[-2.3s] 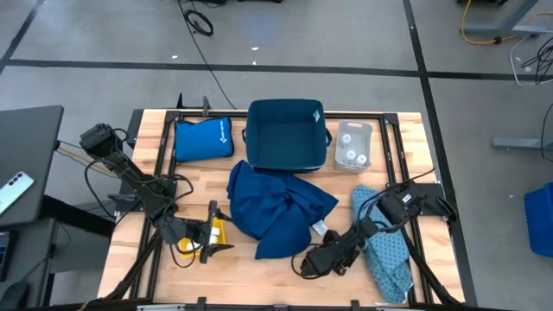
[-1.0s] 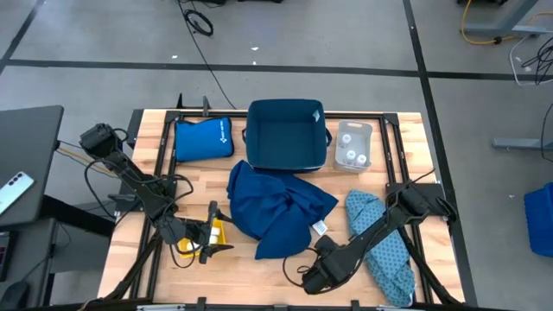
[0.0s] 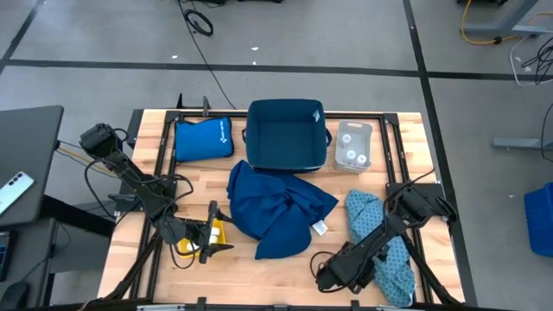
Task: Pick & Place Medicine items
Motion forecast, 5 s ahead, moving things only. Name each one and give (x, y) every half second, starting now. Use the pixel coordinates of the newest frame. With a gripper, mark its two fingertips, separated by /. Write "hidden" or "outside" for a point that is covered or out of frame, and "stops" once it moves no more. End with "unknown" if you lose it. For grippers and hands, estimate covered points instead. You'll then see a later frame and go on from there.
light blue patterned cloth: (381, 247) (384, 247) (385, 246) (369, 239) (332, 220) (309, 182) (298, 126) (287, 113) (283, 130) (284, 140) (286, 136)
robot's right gripper: (376, 276)/(387, 260) (371, 265)/(384, 254) (382, 257)/(392, 252) (372, 249)/(374, 248) (345, 238)/(347, 237) (320, 203)/(322, 201) (322, 136)/(323, 134) (300, 112)/(301, 109) (299, 137)/(299, 135) (301, 152)/(301, 149) (301, 141)/(302, 129)

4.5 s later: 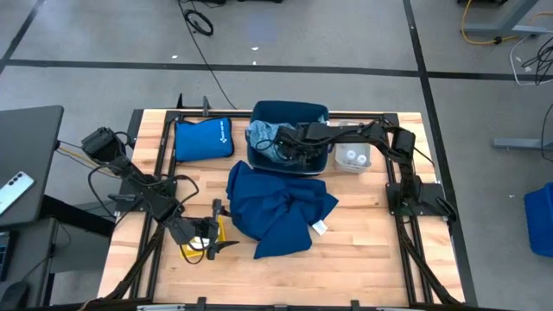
dark blue garment: (277, 208) (277, 208) (277, 208) (277, 208) (277, 208) (289, 224) (327, 244) (325, 244) (324, 239) (317, 223) (302, 224)
robot's left gripper: (242, 219)/(239, 242) (242, 219)/(239, 242) (242, 219)/(239, 242) (231, 205)/(236, 228) (202, 207)/(204, 234) (202, 205)/(206, 232) (203, 204)/(206, 231) (203, 206)/(207, 232) (205, 211)/(206, 237) (211, 218)/(209, 245) (221, 217)/(218, 243)
robot's right gripper: (301, 152)/(301, 149) (301, 141)/(302, 129) (294, 147)/(295, 136) (277, 171)/(277, 171) (257, 186)/(257, 186) (273, 220)/(273, 220) (302, 235)/(302, 235) (311, 269)/(311, 269) (343, 264)/(343, 264) (343, 225)/(343, 225) (321, 223)/(321, 223)

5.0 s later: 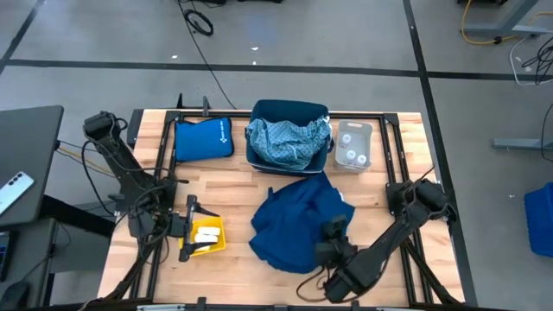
dark blue garment: (302, 224) (303, 224) (315, 228) (333, 233) (337, 234) (337, 234) (331, 233) (318, 231) (309, 230) stops
robot's right gripper: (321, 223)/(321, 223) (270, 222)/(270, 222) (277, 231)/(277, 231) (324, 255)/(324, 255) (303, 278)/(303, 278) (350, 244)/(350, 244) (350, 222)/(350, 222) (326, 210)/(326, 210) (301, 237)/(301, 236) (313, 286)/(309, 274) (324, 302)/(320, 290)

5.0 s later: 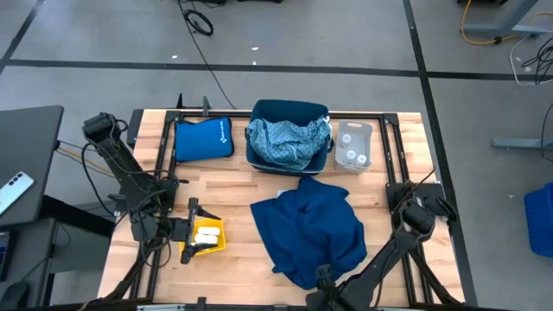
robot's right gripper: (323, 302)/(320, 289) (332, 299)/(330, 278) (325, 301)/(324, 281) (323, 301)/(325, 282) (344, 292)/(354, 271) (352, 291)/(361, 271) (348, 293)/(358, 274) (362, 291)/(374, 270) (369, 290)/(382, 271) (348, 283)/(361, 264) (333, 300)/(340, 277)

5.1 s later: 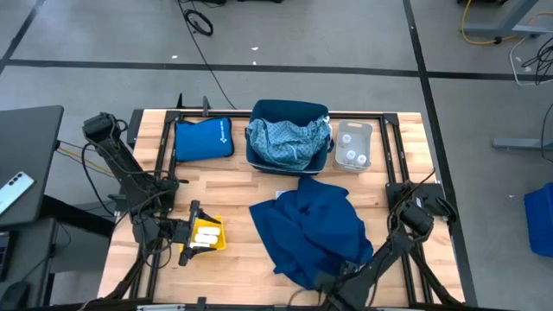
dark blue garment: (310, 231) (310, 231) (310, 231) (310, 229) (309, 223) (310, 222) (310, 222) (307, 219) (294, 227) (288, 233) (289, 233)
robot's right gripper: (333, 301)/(342, 279) (319, 296)/(327, 277) (325, 291)/(327, 273) (317, 273)/(320, 258) (321, 255)/(323, 241) (327, 247)/(329, 239) (327, 246)/(329, 239) (324, 241)/(324, 241) (297, 234)/(297, 234) (304, 217)/(304, 217) (307, 236)/(309, 226)

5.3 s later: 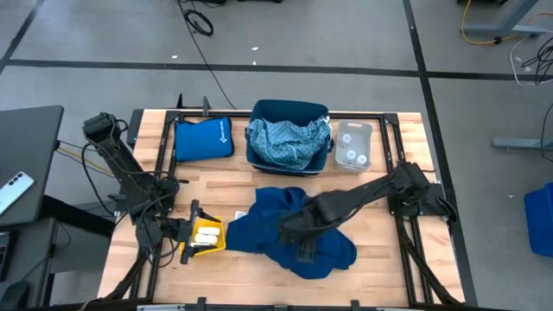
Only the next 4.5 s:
dark blue garment: (290, 232) (290, 232) (292, 232) (288, 233) (283, 235) (280, 238) (283, 211) (294, 151) (290, 117) (284, 127)
robot's right gripper: (301, 243)/(303, 226) (296, 251)/(297, 234) (309, 253)/(311, 235) (296, 256)/(300, 238) (294, 251)/(294, 249) (288, 254)/(288, 253) (289, 230)/(289, 229) (308, 152)/(308, 151) (298, 105)/(299, 104) (296, 128)/(296, 127)

